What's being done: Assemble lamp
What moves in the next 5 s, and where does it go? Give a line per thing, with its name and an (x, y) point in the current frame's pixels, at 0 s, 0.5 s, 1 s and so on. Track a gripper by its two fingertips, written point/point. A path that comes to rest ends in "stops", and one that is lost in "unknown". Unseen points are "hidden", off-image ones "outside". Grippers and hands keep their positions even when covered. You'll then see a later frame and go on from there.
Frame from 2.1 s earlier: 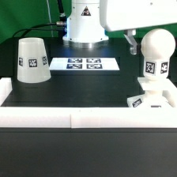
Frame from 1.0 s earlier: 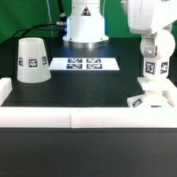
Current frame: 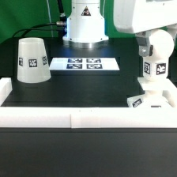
gripper: (149, 55)/(165, 49) (143, 54)/(171, 51) (141, 52)/(174, 53) (142, 51)/(174, 54) (141, 51)/outside (142, 53)/outside (142, 54)/outside (147, 55)/(170, 49) (153, 57)/(163, 49) (155, 56)/(158, 49) (151, 56)/(162, 50)

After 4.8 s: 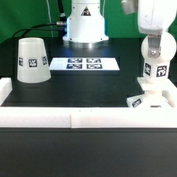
gripper: (154, 56)/(159, 50) (147, 55)/(166, 51) (142, 54)/(172, 52) (140, 52)/(173, 55) (142, 51)/(172, 56) (139, 51)/outside (139, 54)/outside (148, 56)/outside (154, 58)/(172, 50) (153, 58)/(163, 50) (151, 58)/(165, 51)

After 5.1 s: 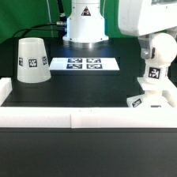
white lamp bulb: (160, 58) (160, 58) (158, 58) (156, 59) (156, 59) (157, 59) stops
gripper: (149, 57)/(166, 52) (145, 56)/(173, 53) (141, 55)/(174, 55) (141, 53)/(172, 57) (144, 53)/(171, 58) (140, 53)/outside (137, 57)/(175, 56) (142, 59)/(175, 54) (146, 60)/(170, 53) (149, 61)/(164, 52) (149, 60)/(162, 53)

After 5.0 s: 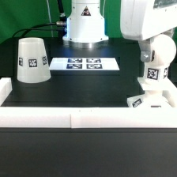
gripper: (149, 60)/(162, 53) (144, 59)/(167, 54) (140, 57)/(172, 56) (139, 55)/(173, 57) (142, 54)/(172, 58) (141, 54)/outside (138, 57)/(175, 55) (144, 60)/(173, 54) (148, 62)/(168, 54) (152, 62)/(163, 53) (150, 61)/(163, 54)

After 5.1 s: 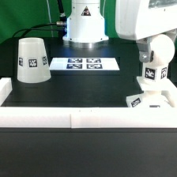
white lamp bulb: (157, 59) (158, 58) (157, 57) (155, 58) (156, 58) (156, 58) (156, 58) (151, 58) (124, 57) (97, 57) (97, 57)
white lamp base: (151, 96) (152, 95) (152, 95) (150, 93) (149, 96) (151, 96) (151, 96) (146, 96) (121, 96) (96, 96) (96, 96)
gripper: (149, 61)/(164, 54) (144, 59)/(171, 55) (140, 57)/(174, 57) (139, 57)/(173, 60) (141, 56)/(172, 60) (138, 49)/outside (137, 47)/(175, 49) (135, 48)/(174, 49) (103, 47)/(139, 47) (74, 49)/(110, 49) (67, 51)/(101, 51)

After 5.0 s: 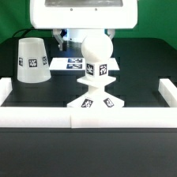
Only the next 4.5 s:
gripper: (67, 51)/(101, 51) (59, 49)/(93, 49) (57, 48)/(90, 48) (54, 47)/(87, 47) (54, 44)/(84, 43) (42, 38)/(72, 38) (39, 38)/(69, 38) (26, 37)/(55, 36) (29, 41)/(57, 40) (29, 48)/(57, 47)

